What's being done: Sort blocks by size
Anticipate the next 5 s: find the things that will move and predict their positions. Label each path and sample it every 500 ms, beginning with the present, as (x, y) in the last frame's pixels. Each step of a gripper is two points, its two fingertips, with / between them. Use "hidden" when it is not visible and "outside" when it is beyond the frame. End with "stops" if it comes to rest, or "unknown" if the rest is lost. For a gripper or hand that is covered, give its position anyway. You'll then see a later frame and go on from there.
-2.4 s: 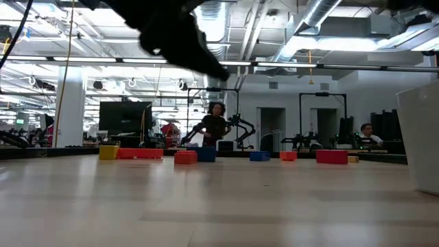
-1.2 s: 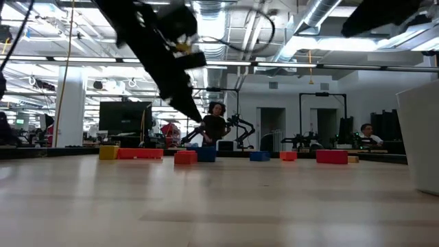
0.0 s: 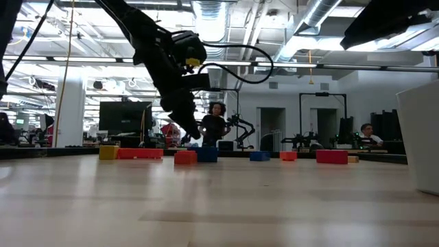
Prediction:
large blue block: (202, 154) (202, 154) (215, 148) (248, 101) (277, 60) (286, 42) (300, 37) (350, 34) (433, 51) hidden hidden
robot's left gripper: (198, 137)/(197, 138) (202, 154)/(201, 156) (210, 149)/(210, 150) (264, 91)/(264, 89) (274, 71)/(273, 69) (284, 47)/(284, 43) (283, 49)/(284, 43) (260, 91)/(259, 90) (230, 105)/(228, 106) (198, 129)/(196, 135) (213, 126)/(214, 129)
robot's right gripper: (346, 36)/(341, 46) (347, 31)/(341, 42) (347, 32)/(341, 43) (303, 30)/(303, 41) (289, 22)/(290, 36) (288, 23)/(289, 36) (290, 26)/(289, 32) (360, 17)/(351, 27) outside outside (390, 13)/(381, 24)

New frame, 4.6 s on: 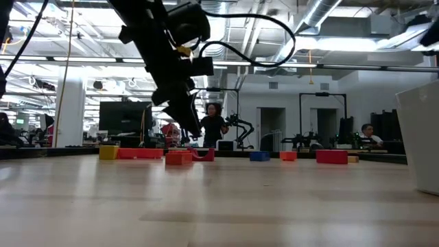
red arch block: (200, 154) (200, 154) (200, 154) (200, 154) (211, 128) (252, 56) (252, 11) hidden (256, 1) (311, 17) (416, 26)
robot's left gripper: (199, 129)/(197, 134) (213, 126)/(215, 129) (219, 146)/(219, 149) (213, 154)/(213, 155) (225, 125)/(226, 125) (271, 43)/(270, 38) outside outside outside (270, 10)/outside (235, 60)/(233, 50)
robot's right gripper: outside/(426, 42) (385, 10)/(376, 22) (375, 8)/(367, 20) (384, 2)/(373, 16) (378, 2)/(369, 16) (317, 40)/(319, 48) (275, 16)/(278, 31) outside/(261, 2) outside (273, 18)/(273, 27) outside/(425, 25)

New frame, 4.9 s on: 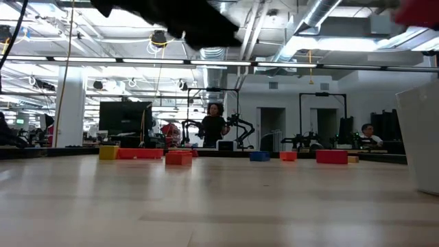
red arch block: (418, 10) (411, 88) (415, 87) stops
orange rectangular block: (179, 158) (179, 158) (179, 158) (192, 145) (205, 133) (218, 120) (234, 67) (250, 14) (251, 15) (268, 38) (381, 28)
robot's left gripper: (241, 45)/(238, 32) (218, 86)/(216, 79) (197, 116)/(198, 114) (173, 156)/(183, 160) (176, 159)/(178, 162) (227, 120)/(227, 120) (247, 66)/(245, 61) (264, 10)/(263, 1) (265, 9)/outside (255, 57)/(261, 43) (232, 89)/(233, 84)
robot's right gripper: outside/(399, 16) outside (437, 34)/(412, 59) (357, 34)/(356, 46) (350, 26)/(350, 38) (318, 27)/(321, 36) (257, 13)/(264, 26) outside/(247, 8) outside/(249, 3) (256, 28)/(259, 33) (355, 1)/(344, 18)

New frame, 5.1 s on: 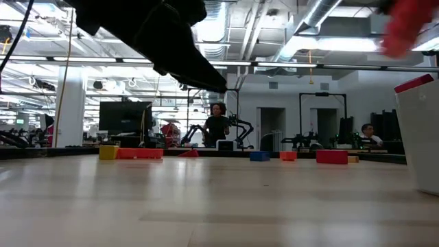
small blue block: (259, 156) (259, 156) (259, 156) (259, 156) (259, 156) (259, 156) (258, 156) (244, 155) (226, 155) stops
robot's left gripper: (225, 91)/(225, 86) (218, 83)/(218, 75) (205, 103)/(210, 101) (228, 100)/(238, 95) (246, 101)/(259, 93) (276, 136)/(286, 137) (262, 139)/(276, 144) (243, 152)/(255, 154) (201, 152)/(204, 156) (221, 136)/(221, 138) (222, 147)/(218, 150)
robot's right gripper: outside/(374, 13) outside outside (369, 67)/(374, 68) (351, 81)/(357, 82) (376, 62)/(376, 67) (385, 50)/(380, 58) (372, 55)/(369, 60) (385, 32)/(378, 46) (389, 36)/(380, 52) (401, 30)/(389, 46)

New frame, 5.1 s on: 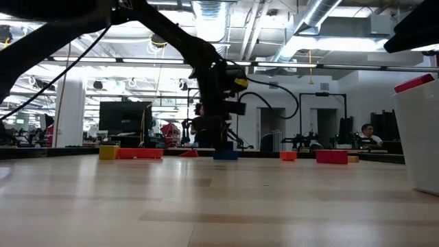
small blue block: (226, 155) (226, 155) (228, 155) (238, 156) (239, 156) (239, 156) (239, 156) (230, 155) (198, 155) (179, 154) (160, 153)
robot's left gripper: (223, 148)/(219, 152) (226, 149)/(223, 154) (220, 154)/(218, 157) (230, 152)/(230, 154) (233, 146)/(233, 147) (237, 133)/(237, 133) (248, 140)/(250, 143) (237, 152)/(237, 155) (199, 156)/(200, 158) (190, 135)/(190, 135) (186, 118)/(185, 118)
robot's right gripper: (397, 31)/(386, 47) (386, 37)/(377, 50) (386, 35)/(377, 49) (387, 36)/(376, 48) (388, 19)/(377, 35) (388, 20)/(377, 35) (384, 22)/(374, 36) (384, 21)/(374, 35) stops

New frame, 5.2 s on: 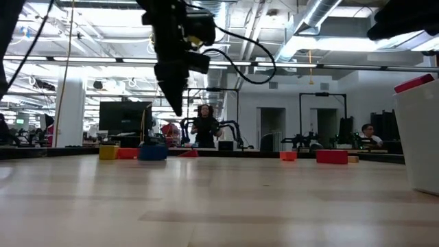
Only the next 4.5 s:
small blue block: (153, 152) (151, 153) (150, 153) (161, 139) (193, 104) (248, 37) (266, 9) (300, 8) (356, 6) (412, 4)
robot's left gripper: (178, 115)/(178, 116) (148, 137)/(150, 140) (150, 145)/(154, 149) (151, 156)/(152, 158) (199, 108)/(199, 108) (266, 34)/(267, 31) (295, 2)/outside (301, 8)/(301, 2) (280, 41)/(283, 32) (214, 90)/(208, 89)
robot's right gripper: (377, 20)/(369, 35) (370, 16)/(362, 32) (378, 5)/(367, 24) (375, 11)/(365, 29) (334, 27)/(331, 37) (290, 41)/(292, 48) (273, 27)/(278, 32) (274, 26)/(277, 29) (289, 38)/(290, 40) (409, 11)/(394, 28)

